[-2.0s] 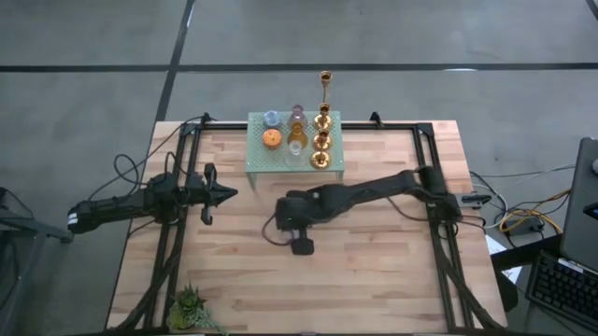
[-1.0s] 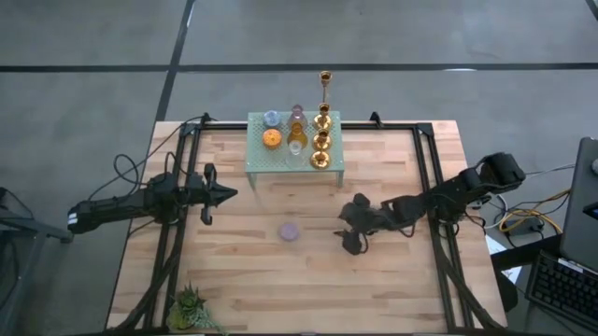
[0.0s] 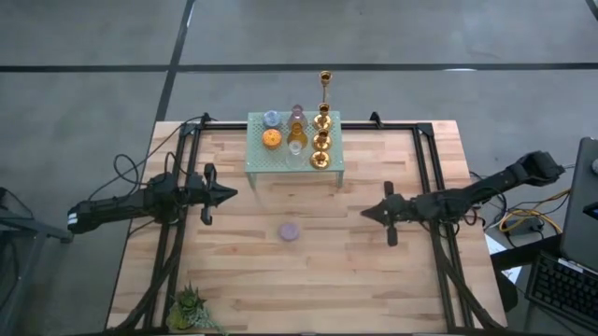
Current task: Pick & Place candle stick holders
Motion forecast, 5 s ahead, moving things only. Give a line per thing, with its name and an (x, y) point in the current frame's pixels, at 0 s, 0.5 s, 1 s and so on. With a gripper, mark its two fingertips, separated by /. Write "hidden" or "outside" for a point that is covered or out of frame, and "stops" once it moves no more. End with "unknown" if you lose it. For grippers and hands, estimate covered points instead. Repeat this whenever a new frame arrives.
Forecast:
robot's left gripper: (238, 193)/(238, 194) (238, 193)/(238, 194) (238, 193)/(238, 194) (238, 193)/(238, 194) (238, 193)/(238, 194) (238, 193)/(238, 194) (237, 191)/(237, 191) (230, 176)/(229, 176) (240, 180)/(239, 184) (267, 185)/(266, 201) (280, 204)/(277, 223)

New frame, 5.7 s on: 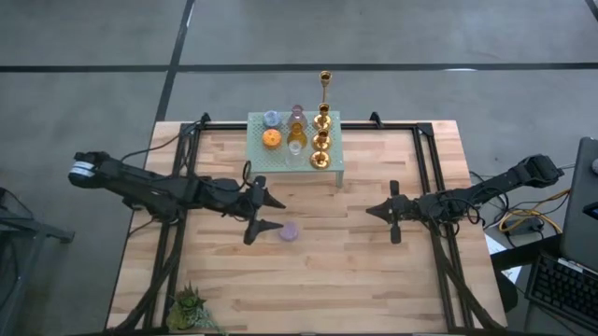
robot's left gripper: (285, 206)/(283, 224) (287, 207)/(288, 229) (288, 210)/(288, 235) (288, 212)/(289, 236) (290, 213)/(290, 237) (291, 216)/(291, 240) (289, 218)/(290, 241) (290, 220)/(291, 243) (291, 222)/(293, 244) stops

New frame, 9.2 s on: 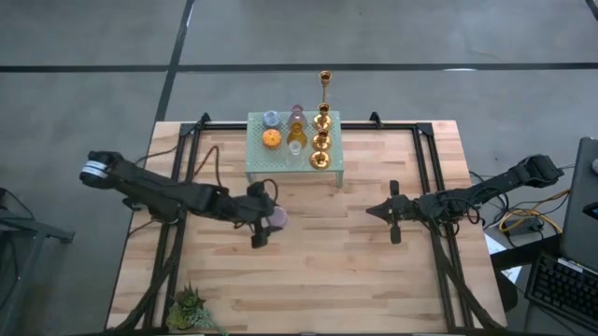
purple round candle holder: (278, 217) (271, 196) (265, 171) (261, 152) (264, 153) (268, 154) stops
robot's left gripper: (282, 209)/(284, 228) (272, 185)/(276, 205) (264, 161)/(273, 179) (256, 143)/(269, 157) (264, 148)/(276, 162) (268, 144)/(281, 158) (267, 144)/(280, 158) (264, 143)/(280, 159) (265, 140)/(281, 157) (257, 133)/(274, 149) (255, 141)/(268, 155)

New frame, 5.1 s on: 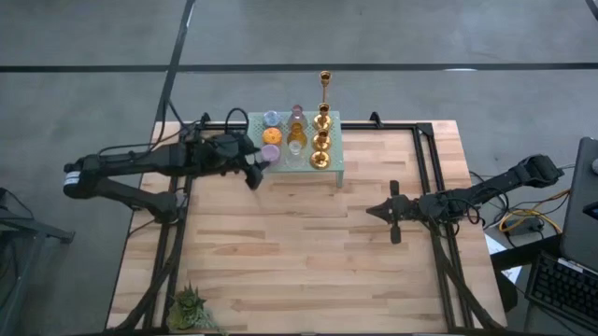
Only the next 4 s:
robot's left gripper: (258, 146)/(269, 159) (264, 199)/(264, 200) (239, 200)/(239, 200) (224, 196)/(224, 196) (225, 184)/(225, 184) stops

